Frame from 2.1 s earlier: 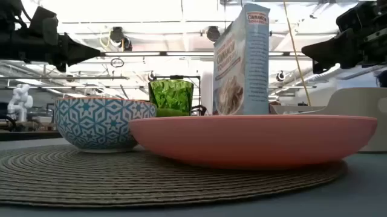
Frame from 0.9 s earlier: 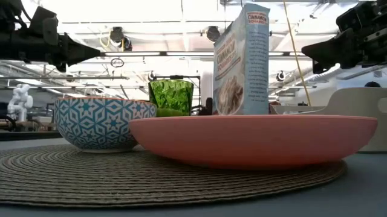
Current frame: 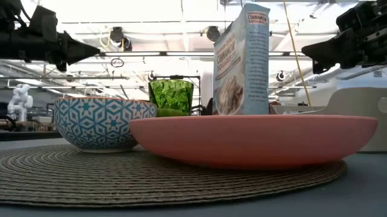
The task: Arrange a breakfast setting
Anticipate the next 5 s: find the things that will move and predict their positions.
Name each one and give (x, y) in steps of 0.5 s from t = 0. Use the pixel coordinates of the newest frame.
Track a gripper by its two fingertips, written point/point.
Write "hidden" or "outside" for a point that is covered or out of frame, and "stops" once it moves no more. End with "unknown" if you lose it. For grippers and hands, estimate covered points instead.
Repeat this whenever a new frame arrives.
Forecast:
light blue Cinnamon Squares cereal box: (241, 80) (241, 80) (241, 80) (241, 80) (241, 80) (241, 80) (240, 79) (236, 79) (230, 77) (222, 74) (221, 74)
robot's left gripper: (101, 49)/(101, 49) (96, 28)/(93, 17) (113, 3)/outside outside outside (234, 11)/(235, 10) (230, 26)/(229, 28) (220, 36)/(216, 38) (209, 29)/(203, 30) (200, 35)/(193, 34) (205, 41)/(200, 41)

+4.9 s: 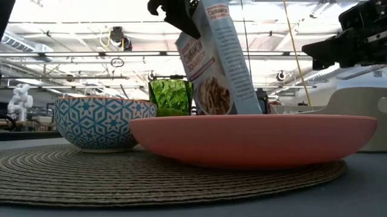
light blue Cinnamon Squares cereal box: (222, 74) (218, 72) (218, 65) (224, 55) (227, 43) (227, 26) (227, 10) (228, 0) (230, 0) (232, 0) (234, 0)
robot's left gripper: (203, 39)/(198, 39) (203, 43)/(203, 43) (215, 34)/(215, 34) (217, 24)/(217, 24) (217, 4)/(217, 4) outside outside outside outside outside outside
robot's right gripper: (302, 57)/(302, 57) (302, 39)/(302, 39) (302, 39)/(302, 39) (302, 39)/(302, 39) (302, 17)/(301, 19) (300, 10)/(296, 22) (295, 20)/(293, 32) (286, 24)/(285, 36) (284, 22)/(283, 35) (284, 20)/(282, 38) (288, 7)/(280, 25)

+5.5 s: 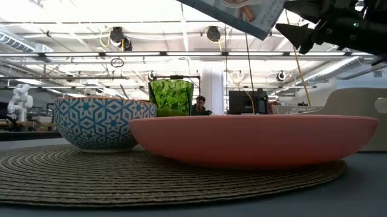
light blue Cinnamon Squares cereal box: (236, 0) (231, 0) (227, 0) (232, 0) (236, 0) (241, 0) (242, 0) (241, 0) (240, 0) (238, 0) (247, 0)
robot's left gripper: outside outside outside outside outside outside outside outside outside outside (115, 4)/outside
robot's right gripper: (283, 5)/(275, 22) (266, 2)/(263, 16) (266, 13)/(263, 25) (266, 12)/(265, 25) outside/(267, 12) outside/(266, 13) outside/(267, 11) (273, 0)/(268, 9) (273, 0)/(268, 9) (275, 4)/(268, 13) (283, 1)/(273, 12)

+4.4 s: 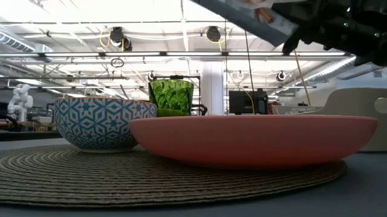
light blue Cinnamon Squares cereal box: (236, 0) (245, 0) (255, 0) (237, 0) (229, 0) (223, 5) (215, 22) (210, 18) (204, 22) (199, 24) (198, 20)
robot's left gripper: outside outside (107, 48)/(107, 40) (113, 49)/(113, 40) stops
robot's right gripper: (272, 6)/(266, 15) outside/(272, 11) (288, 3)/(277, 15) (282, 2)/(271, 13) (280, 2)/(269, 13) (280, 19)/(268, 30) (275, 36)/(265, 45) (271, 17)/(261, 27) (265, 28)/(255, 37) (265, 26)/(254, 36) (263, 32)/(253, 41)

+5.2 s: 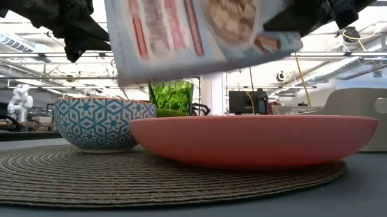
light blue Cinnamon Squares cereal box: (199, 19) (199, 25) (199, 25) (198, 18) (199, 14) (198, 24) (198, 21) (197, 18) (195, 12) stops
robot's right gripper: (264, 30)/(254, 39) (266, 37)/(256, 45) (263, 28)/(253, 37) (265, 30)/(254, 39) (265, 20)/(255, 28) (265, 26)/(255, 34) (264, 26)/(254, 33) stops

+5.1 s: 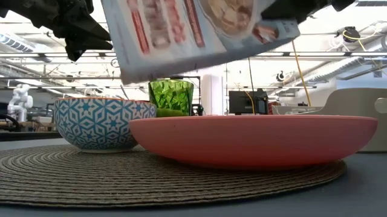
light blue Cinnamon Squares cereal box: (194, 11) (193, 10) (192, 10) (191, 10) (194, 19) (192, 18) (192, 17) (192, 17) (192, 18) (191, 11) (190, 3)
robot's right gripper: (262, 19)/(252, 27) (263, 25)/(253, 33) (262, 27)/(252, 34) (262, 24)/(252, 31) (264, 23)/(253, 31) (259, 18)/(249, 26) (264, 27)/(253, 34) (261, 21)/(251, 29) (263, 24)/(253, 31) (260, 20)/(249, 28) (258, 11)/(248, 19)

